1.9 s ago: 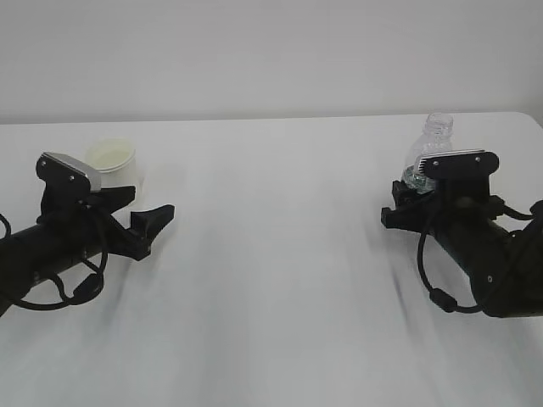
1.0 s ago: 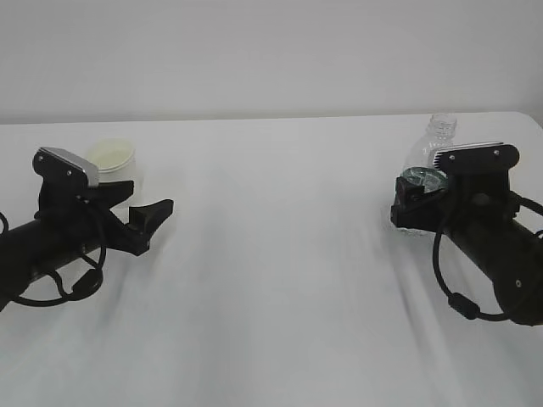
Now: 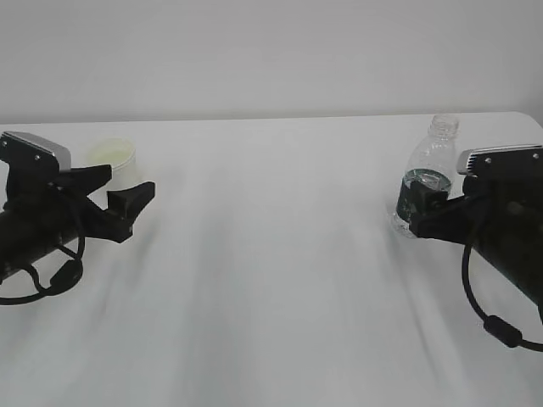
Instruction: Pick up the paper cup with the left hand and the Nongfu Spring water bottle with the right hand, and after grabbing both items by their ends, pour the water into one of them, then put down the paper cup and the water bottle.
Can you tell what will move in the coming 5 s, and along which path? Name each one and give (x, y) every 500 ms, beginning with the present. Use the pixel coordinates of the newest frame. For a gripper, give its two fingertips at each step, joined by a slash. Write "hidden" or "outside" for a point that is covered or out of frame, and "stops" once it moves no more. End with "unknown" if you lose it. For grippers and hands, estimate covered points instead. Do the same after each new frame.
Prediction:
robot's left gripper: (118, 174)/(153, 187) (104, 154)/(142, 168) (61, 106)/(105, 117) outside/(49, 58) outside outside outside stops
robot's right gripper: (414, 192)/(461, 186) (424, 183)/(474, 176) (431, 164)/(482, 157) (446, 147)/(500, 140) (471, 121)/(530, 114) (495, 103)/outside (517, 93)/outside outside outside outside outside

